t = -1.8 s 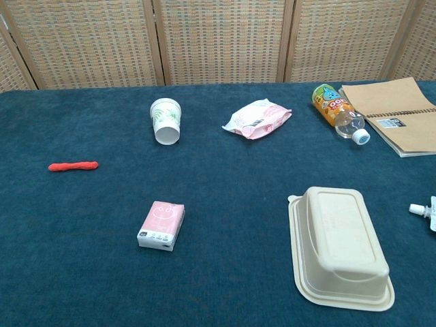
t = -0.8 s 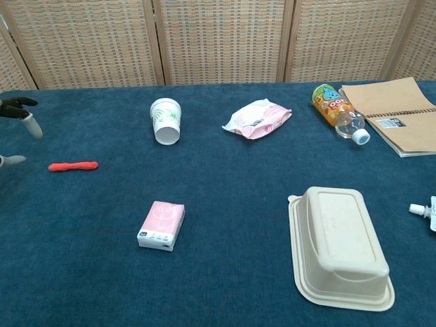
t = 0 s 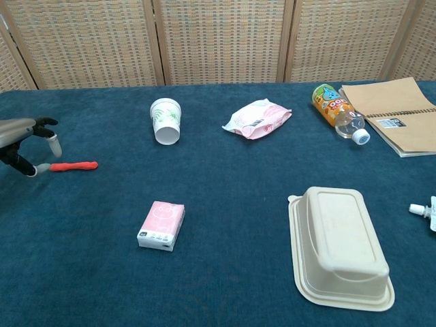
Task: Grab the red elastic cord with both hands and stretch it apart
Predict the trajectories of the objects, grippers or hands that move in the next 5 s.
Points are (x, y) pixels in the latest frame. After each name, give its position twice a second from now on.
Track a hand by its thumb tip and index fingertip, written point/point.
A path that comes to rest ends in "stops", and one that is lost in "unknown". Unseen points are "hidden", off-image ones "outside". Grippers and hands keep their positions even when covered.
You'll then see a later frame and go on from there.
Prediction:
red elastic cord: (74, 166) (74, 166) (73, 165) (81, 150) (133, 112) (229, 86) (286, 90) (304, 95) (309, 97) stops
left robot hand: (50, 166)/(59, 155) (55, 168)/(61, 160) (58, 169)/(61, 162) (65, 155)/(68, 149) (116, 126)/(119, 119) (211, 106)/(214, 99) (265, 110)/(266, 103) (282, 115)/(282, 108) (287, 119)/(287, 111) (286, 118)/(286, 111) (284, 115)/(284, 108)
right robot hand: outside outside outside outside outside (435, 97)/(405, 63) (375, 93)/(352, 57) (331, 96)/(318, 69) (324, 98)/(316, 77) (323, 95)/(319, 83) (322, 93)/(320, 84)

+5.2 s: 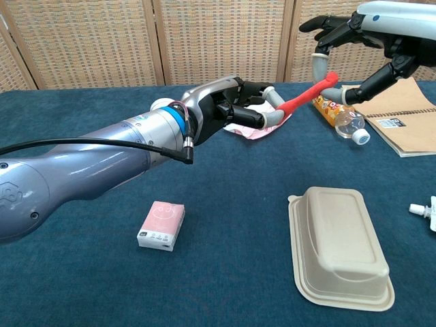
red elastic cord: (307, 96) (301, 91) (282, 84) (250, 82) (225, 84) (220, 82) (218, 99) (218, 114) hidden hidden hidden
left robot hand: (283, 113)/(283, 107) (239, 102)/(240, 95) (156, 78)/(158, 73) outside outside outside outside outside outside outside outside
right robot hand: (322, 93)/(320, 84) (345, 87)/(343, 78) (391, 88)/(386, 81) outside outside outside outside outside outside outside outside

